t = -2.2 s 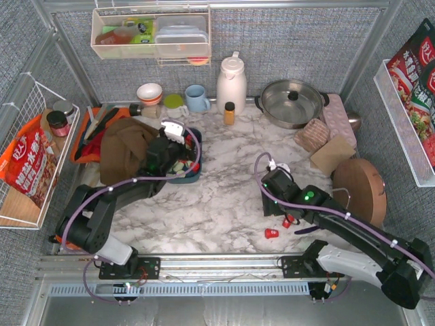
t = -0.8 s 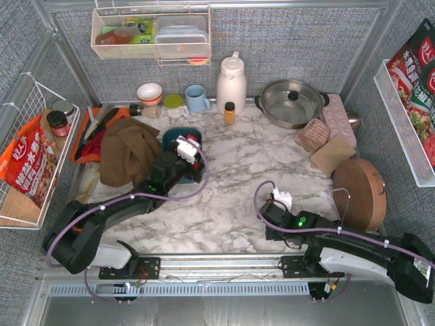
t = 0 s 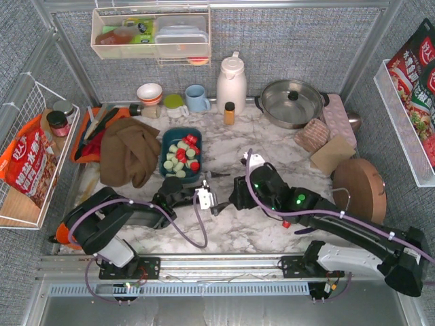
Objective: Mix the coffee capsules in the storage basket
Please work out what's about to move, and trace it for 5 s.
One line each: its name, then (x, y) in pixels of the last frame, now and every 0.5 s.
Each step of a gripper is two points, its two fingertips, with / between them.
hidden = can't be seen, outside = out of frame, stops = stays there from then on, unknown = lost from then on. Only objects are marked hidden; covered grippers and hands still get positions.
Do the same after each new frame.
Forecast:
red coffee capsule: hidden hidden hidden hidden (204, 158) hidden hidden hidden hidden (190, 173) (190, 173)
red coffee capsule: hidden (274, 206) (274, 206) (274, 206) (274, 206) hidden hidden hidden hidden (239, 190) (234, 184)
robot's left gripper: (230, 176)/(235, 201) (234, 178)/(238, 197) (235, 181)/(238, 193) (231, 179)/(235, 190) (193, 141)/(203, 146) (186, 161)/(195, 165) (181, 161)/(199, 167) (187, 154)/(206, 166) (217, 169)/(227, 192) (237, 173)/(242, 198) (241, 181)/(243, 195)
robot's right gripper: (230, 198)/(240, 193) (224, 189)/(233, 185) (223, 188)/(232, 184) (227, 180)/(239, 176) (254, 176)/(269, 174) (264, 184)/(279, 184) (269, 205)/(282, 208) (269, 206)/(276, 207) (249, 194)/(255, 193) (235, 195)/(240, 193) (233, 192)/(238, 190)

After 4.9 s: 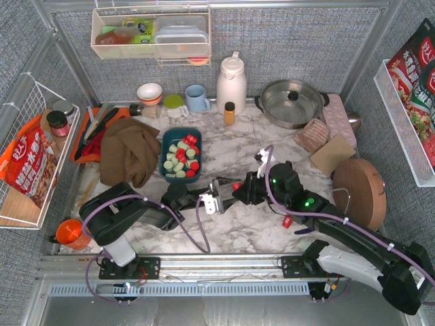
red coffee capsule: (237, 187) (223, 171) (207, 151) hidden hidden hidden hidden (188, 167) stops
red coffee capsule: (288, 221) (288, 221) (288, 221) (288, 221) (288, 221) (288, 221) hidden hidden (237, 185) (237, 187) (233, 181)
robot's left gripper: (240, 179)/(244, 197) (230, 171)/(235, 184) (190, 152)/(201, 157) (176, 158)/(197, 164) (174, 154)/(196, 160) (178, 153)/(200, 160) (199, 157)/(215, 174) (232, 172)/(239, 197) (239, 173)/(246, 198) (240, 180)/(244, 193) (237, 178)/(241, 191)
robot's right gripper: (233, 193)/(238, 191) (237, 189)/(249, 185) (271, 188)/(286, 189) (283, 202)/(298, 207) (281, 218)/(294, 223) (277, 216)/(285, 218) (261, 198)/(270, 198) (241, 182)/(248, 181) (233, 182)/(239, 181) stops

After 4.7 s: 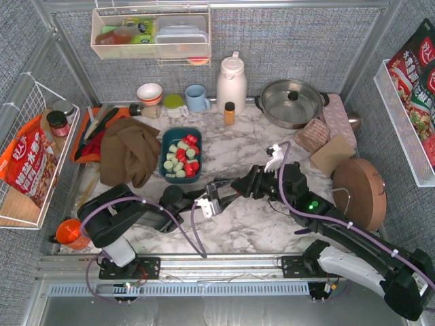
red coffee capsule: (237, 188) (230, 178) (199, 144) hidden (170, 150) stops
robot's left gripper: (240, 180)/(243, 193) (230, 171)/(236, 184) (183, 138)/(194, 142) (169, 132)/(189, 136) (156, 139)/(178, 142) (138, 150)/(162, 149) (127, 158)/(151, 153) (121, 175)/(144, 172) (121, 165)/(145, 162) (110, 177)/(133, 171) (109, 164)/(130, 158)
robot's right gripper: (232, 184)/(239, 183) (235, 182)/(245, 180) (250, 182)/(263, 179) (257, 184)/(271, 181) (273, 176)/(298, 174) (296, 167)/(318, 172) (290, 164)/(313, 166) (283, 164)/(305, 163) stops

